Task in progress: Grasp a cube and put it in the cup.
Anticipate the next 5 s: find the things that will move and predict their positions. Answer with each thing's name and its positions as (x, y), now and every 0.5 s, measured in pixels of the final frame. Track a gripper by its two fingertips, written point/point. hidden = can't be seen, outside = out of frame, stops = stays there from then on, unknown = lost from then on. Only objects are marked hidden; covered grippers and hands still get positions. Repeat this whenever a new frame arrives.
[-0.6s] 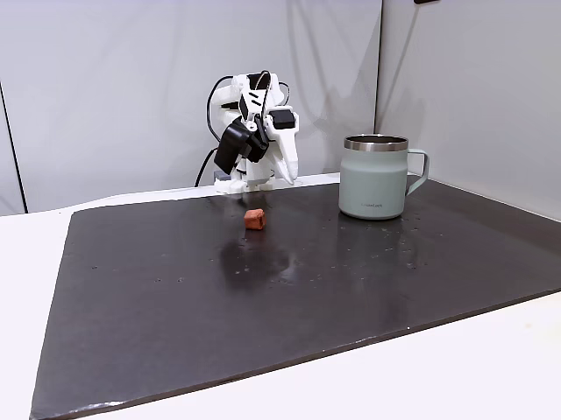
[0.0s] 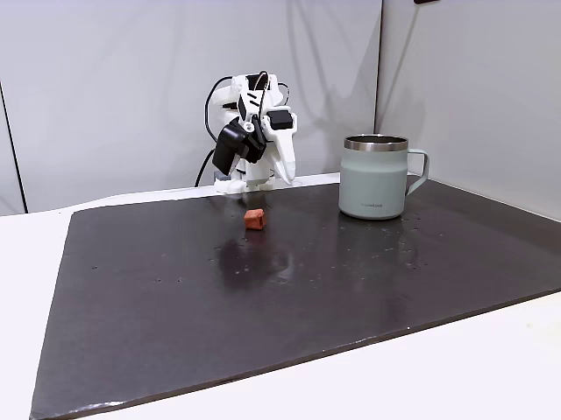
small orange-red cube: (255, 220) (255, 220) (255, 220) (255, 220) (255, 220) (255, 220) (255, 220) (255, 220) (254, 205) (284, 165) (335, 114)
white robot gripper: (290, 183)/(288, 182) (276, 175)/(275, 174) (261, 167)/(262, 165) (254, 176)/(258, 171) (248, 188)/(257, 181) (243, 203)/(256, 193) (242, 227)/(255, 214) (246, 233)/(254, 222) (248, 216)/(254, 208) (281, 173)/(282, 168) (338, 118)/(329, 119)

